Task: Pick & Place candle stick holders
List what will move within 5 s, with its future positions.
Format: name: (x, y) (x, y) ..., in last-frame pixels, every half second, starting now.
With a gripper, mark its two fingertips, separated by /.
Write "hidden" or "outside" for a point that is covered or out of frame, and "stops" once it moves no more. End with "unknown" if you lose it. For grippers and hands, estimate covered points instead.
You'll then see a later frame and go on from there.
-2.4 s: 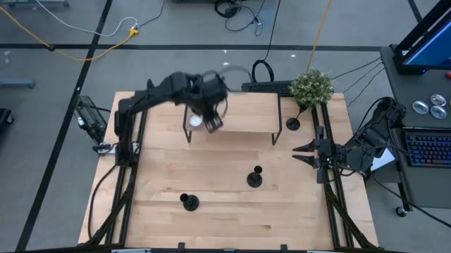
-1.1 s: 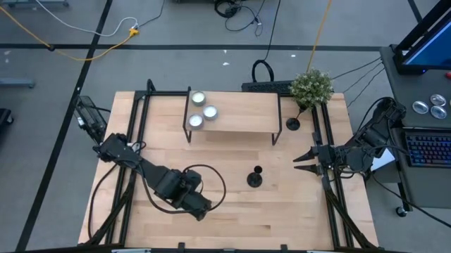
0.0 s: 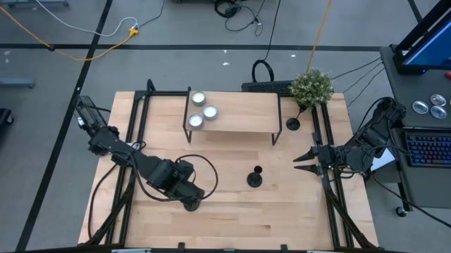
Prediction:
black candlestick holder: (190, 202) (190, 202) (190, 202) (190, 202) (190, 202) (206, 188) (230, 164) (241, 149) (244, 143) stops
robot's left gripper: (178, 190)/(182, 192) (170, 193)/(179, 197) (174, 192)/(184, 197) (183, 192)/(188, 195) (191, 193)/(191, 194) (200, 183)/(201, 184) (214, 156)/(215, 157) (225, 142)/(225, 142) (228, 134)/(229, 134) stops
robot's right gripper: (295, 167)/(294, 162) (295, 167)/(294, 162) (295, 167)/(294, 162) (295, 167)/(294, 162) (295, 167)/(294, 162) (293, 170)/(291, 165) (264, 166)/(264, 160) (244, 157)/(244, 147) (235, 146)/(237, 136) (235, 140)/(236, 133) (235, 138)/(236, 135)

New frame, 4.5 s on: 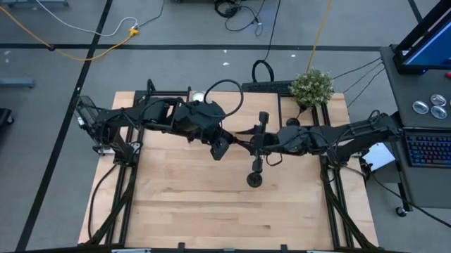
black candlestick holder: (244, 142) (244, 142) (244, 141) (245, 108) (256, 91) (264, 88) (267, 87) (264, 89) (265, 89) (264, 92) (264, 96)
robot's left gripper: (232, 136)/(233, 136) (231, 136)/(231, 136) (231, 133)/(231, 134) (210, 120)/(214, 129) (199, 130)/(203, 138) (198, 127)/(200, 133) (186, 124)/(187, 130) (178, 120)/(179, 125) stops
robot's right gripper: (235, 140)/(236, 133) (235, 138)/(236, 135) (235, 136)/(236, 135) (238, 102)/(238, 101) (249, 79)/(250, 79) (260, 78)/(261, 78) (265, 76)/(265, 76) (262, 78)/(262, 78) (262, 79)/(263, 78) (260, 83)/(261, 82) (257, 86)/(262, 82)

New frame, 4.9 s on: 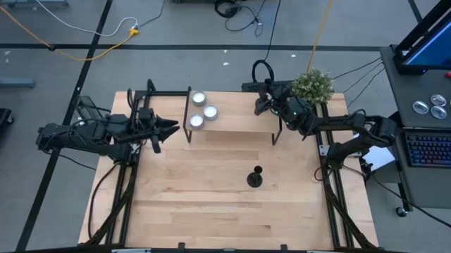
robot's right gripper: (258, 85)/(262, 82) (263, 92)/(271, 85) (281, 99)/(289, 94) (293, 98)/(300, 96) (288, 104)/(295, 100) (306, 108)/(312, 105) (296, 113)/(303, 108) (301, 105)/(309, 102) (304, 106)/(312, 106) stops

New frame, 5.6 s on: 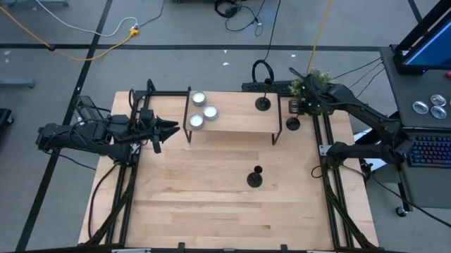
black candlestick holder: (296, 118) (301, 117) (307, 117) (308, 116) (293, 118) (279, 119) (262, 127) (249, 133) (243, 139) (245, 133) (250, 125)
robot's left gripper: (179, 123)/(180, 127) (179, 123)/(180, 127) (179, 123)/(180, 127) (189, 122)/(190, 126) (205, 118)/(206, 124) (228, 114)/(232, 125) (251, 116)/(255, 131) (256, 124)/(259, 138) (253, 130)/(255, 139) (253, 135)/(253, 136) (252, 132)/(252, 133)
robot's right gripper: (304, 114)/(309, 114) (308, 115)/(309, 115) (324, 117)/(324, 117) (323, 113)/(323, 113) (319, 101)/(319, 101) (296, 109)/(296, 109) (278, 117)/(279, 117) (264, 123)/(264, 123) (257, 130)/(257, 130) (257, 129)/(257, 129) (259, 127)/(259, 125)

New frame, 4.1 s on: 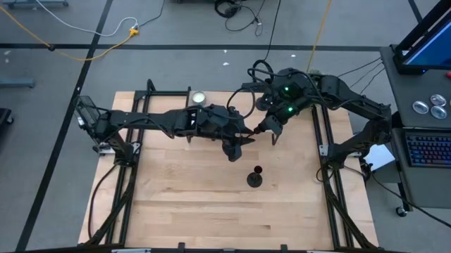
black candlestick holder: (242, 140) (246, 131) (251, 123) (256, 115) (254, 110) (252, 106) stops
robot's left gripper: (253, 132)/(255, 139) (253, 135)/(253, 136) (252, 131)/(252, 132) (263, 110)/(263, 110) (264, 99)/(264, 100) (259, 97)/(260, 98) (255, 96)/(256, 97) stops
robot's right gripper: (257, 130)/(257, 129) (257, 129)/(257, 129) (261, 124)/(262, 122) (283, 115)/(283, 112) (297, 123)/(297, 121) (295, 128)/(295, 126) (292, 125)/(292, 123) stops

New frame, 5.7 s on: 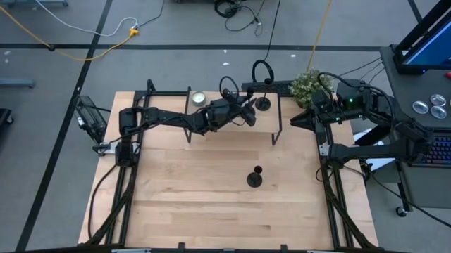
black candlestick holder: (255, 177) (255, 177) (255, 177) (255, 177) (255, 177) (255, 177) (255, 177) (257, 175) (259, 171) (261, 165) (264, 145)
robot's left gripper: (253, 95)/(256, 98) (246, 93)/(253, 101) (234, 95)/(243, 105) (221, 112)/(228, 123) (216, 126)/(222, 138) (196, 134)/(199, 146) (179, 136)/(181, 149) (180, 142)/(181, 154) (181, 145)/(181, 156) (181, 146)/(180, 158) (175, 142)/(174, 153)
robot's right gripper: (291, 123)/(291, 121) (291, 124)/(291, 122) (285, 128)/(285, 126) (272, 159)/(271, 157) (263, 167)/(262, 161) (260, 168)/(260, 162) (260, 167)/(261, 160) (262, 168)/(262, 166) (264, 166)/(264, 165) (270, 159)/(270, 159) (275, 124)/(276, 124)

